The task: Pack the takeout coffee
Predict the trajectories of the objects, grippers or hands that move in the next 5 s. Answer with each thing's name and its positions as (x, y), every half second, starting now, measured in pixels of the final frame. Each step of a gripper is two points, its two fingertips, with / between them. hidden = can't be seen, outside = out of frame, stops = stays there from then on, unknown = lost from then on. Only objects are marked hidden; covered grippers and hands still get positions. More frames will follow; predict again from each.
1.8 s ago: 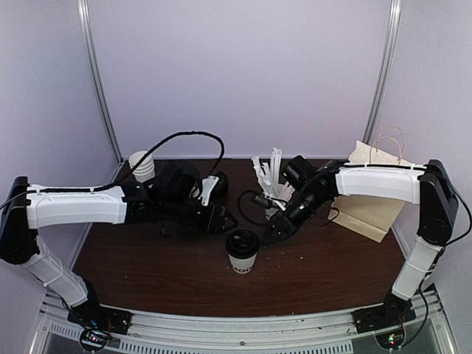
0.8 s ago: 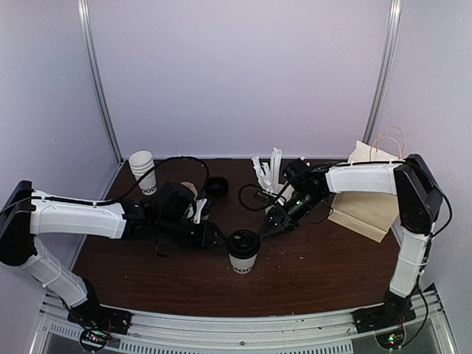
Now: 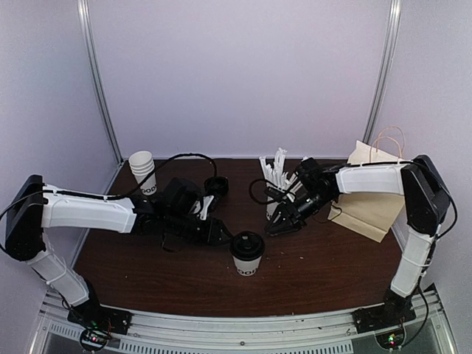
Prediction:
robot's left gripper: (222, 240)/(233, 240) (223, 234)/(234, 234) (222, 240)/(232, 239) (224, 244)/(234, 243) (225, 244)/(234, 243) (226, 244)/(234, 243) (229, 247)/(235, 246) (229, 242)/(235, 241) (221, 231)/(232, 234) (219, 223)/(239, 238) (234, 226)/(251, 252)
robot's right gripper: (266, 231)/(270, 234) (266, 239)/(269, 242) (264, 242)/(267, 244) (263, 244)/(265, 246) (264, 247)/(266, 249) (265, 250)/(267, 251) (265, 252)/(266, 253) (265, 252)/(266, 253) (269, 244)/(272, 242) (287, 235)/(284, 230) (318, 221)/(314, 209)

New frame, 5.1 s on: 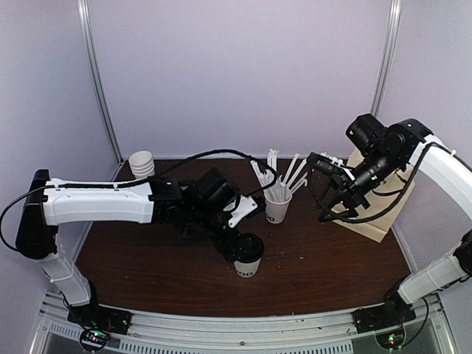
white coffee cup with black lid: (247, 254) (247, 254) (240, 250) (236, 243) (230, 233) (223, 231) (218, 230) (218, 238) (225, 243) (228, 245) (229, 246)
robot's left gripper: (235, 227)/(252, 253) (239, 231)/(256, 255) (225, 224)/(242, 244) (192, 216)/(210, 234) (205, 227)/(232, 235) (210, 233)/(235, 232) (208, 234)/(228, 236) (209, 236)/(219, 254) (221, 238)/(227, 262) stops
robot's right gripper: (320, 220)/(316, 209) (318, 221)/(315, 210) (317, 220)/(314, 209) (317, 218)/(314, 207) (314, 220)/(313, 211) (316, 222)/(315, 212) (313, 218)/(312, 208) (273, 214)/(272, 202) (246, 233)/(246, 219) (240, 233)/(241, 224) (239, 237)/(241, 225)

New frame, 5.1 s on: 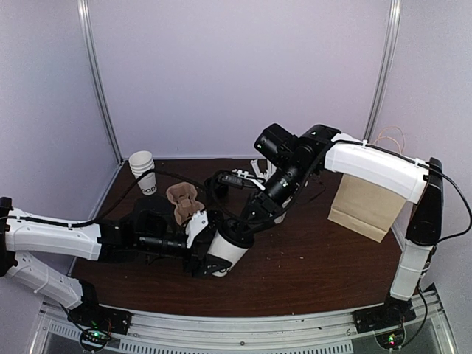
white coffee cup with black lid: (229, 246) (230, 246) (230, 247) (231, 248) (238, 248) (242, 250) (241, 255) (241, 255) (241, 255) (240, 256) (233, 252)
robot's left gripper: (224, 239)/(230, 263) (224, 238)/(231, 262) (225, 239)/(232, 263) (225, 236)/(234, 262) (205, 237)/(220, 264) (187, 235)/(206, 259) (200, 222)/(220, 246) (230, 221)/(250, 244) (233, 234)/(250, 257) (235, 237)/(249, 256) (237, 236)/(251, 255)
robot's right gripper: (239, 237)/(241, 226) (238, 238)/(240, 225) (237, 240)/(240, 225) (237, 240)/(240, 227) (245, 244)/(248, 227) (243, 255)/(247, 233) (250, 242)/(254, 212) (304, 204)/(312, 180) (306, 198)/(314, 178) stops

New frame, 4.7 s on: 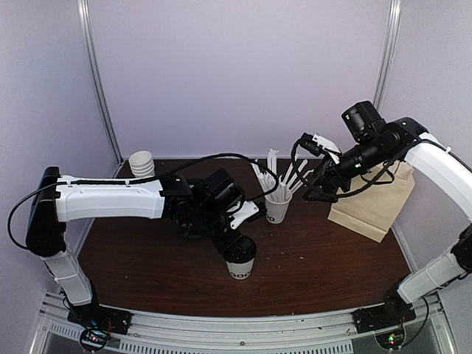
white coffee cup with black lid: (240, 257) (228, 249) (188, 233) (136, 218) (124, 217) stops
paper bag with handles: (372, 190) (372, 190) (372, 190) (372, 190) (372, 190) (372, 190) (372, 190) (372, 190) (363, 205) (351, 224) (336, 244)
robot's left gripper: (235, 237)/(250, 257) (236, 236)/(249, 255) (177, 208)/(194, 224) (118, 201)/(137, 207) (111, 202)/(134, 206) (105, 176)/(128, 177) (149, 179)/(167, 187) (162, 186)/(178, 196) (164, 188)/(179, 198) (168, 181)/(183, 192) (172, 185)/(188, 193)
robot's right gripper: (305, 197)/(313, 177) (305, 198)/(313, 178) (304, 197)/(313, 178) (306, 196)/(314, 176) (308, 194)/(317, 174) (346, 134)/(361, 122) (391, 138)/(410, 136) (383, 154)/(398, 151) (385, 160)/(387, 160) (381, 168)/(382, 167) (340, 210)/(339, 210)

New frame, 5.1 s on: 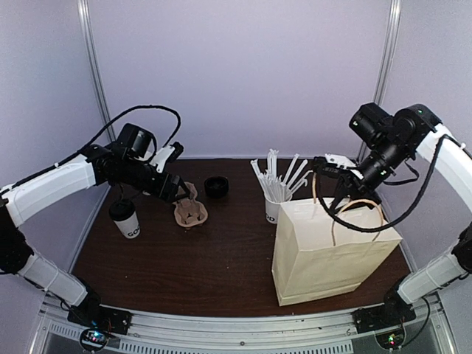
paper bag with handles: (328, 248) (304, 238) (299, 235) (298, 234) (297, 234) (296, 234) (296, 234) (296, 234) (296, 232) (311, 218) (318, 217)
brown pulp cup carrier: (187, 204) (187, 204) (187, 204) (186, 211) (185, 214) (185, 215) (185, 215) (186, 215) (185, 211) (180, 189) (173, 164)
robot's left gripper: (172, 187)/(189, 195) (176, 192)/(192, 196) (191, 213)/(201, 214) (170, 230)/(180, 232) (160, 215)/(173, 219) (179, 208)/(193, 212) (181, 209)/(194, 212) (182, 214)/(192, 216) (183, 213)/(190, 215) (178, 190)/(186, 192) (170, 164)/(178, 165)
robot's right gripper: (330, 213)/(330, 212) (298, 206)/(298, 206) (299, 204)/(299, 204) (299, 202)/(299, 202) (297, 203)/(297, 203) (297, 203)/(297, 203) (297, 203)/(297, 203) (297, 203)/(297, 203) (297, 205)/(296, 202) (313, 183)/(313, 170) (313, 181)/(313, 179)

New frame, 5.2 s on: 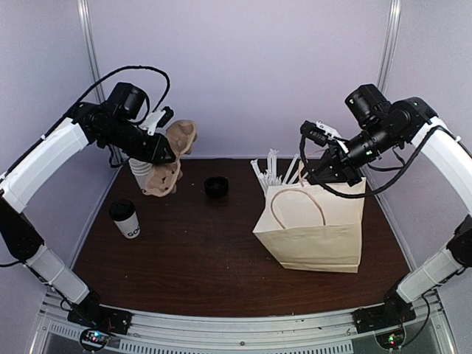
paper bag with handles: (313, 224) (297, 234) (279, 237) stops
brown pulp cup carrier: (170, 159) (164, 149) (157, 148) (182, 144) (214, 141) (265, 148) (278, 145) (282, 145) (284, 158) (284, 184) (271, 195)
robot's left gripper: (167, 158)/(174, 160) (153, 135)/(159, 138) (151, 148)/(157, 150) (158, 149)/(163, 151) (192, 138)/(195, 141) (258, 148)/(261, 152) (273, 149)/(276, 153) (274, 146)/(277, 150) (279, 159)/(283, 162) (279, 184)/(283, 188) (261, 196)/(264, 202)
robot's right gripper: (310, 182)/(310, 182) (270, 185)/(270, 185) (264, 209)/(263, 199) (282, 200)/(280, 178) (301, 179)/(301, 158) (327, 177)/(327, 161) (329, 212)/(318, 188) (319, 223)/(308, 197) (308, 224)/(304, 217) (309, 228)/(306, 222) (316, 227)/(307, 210)

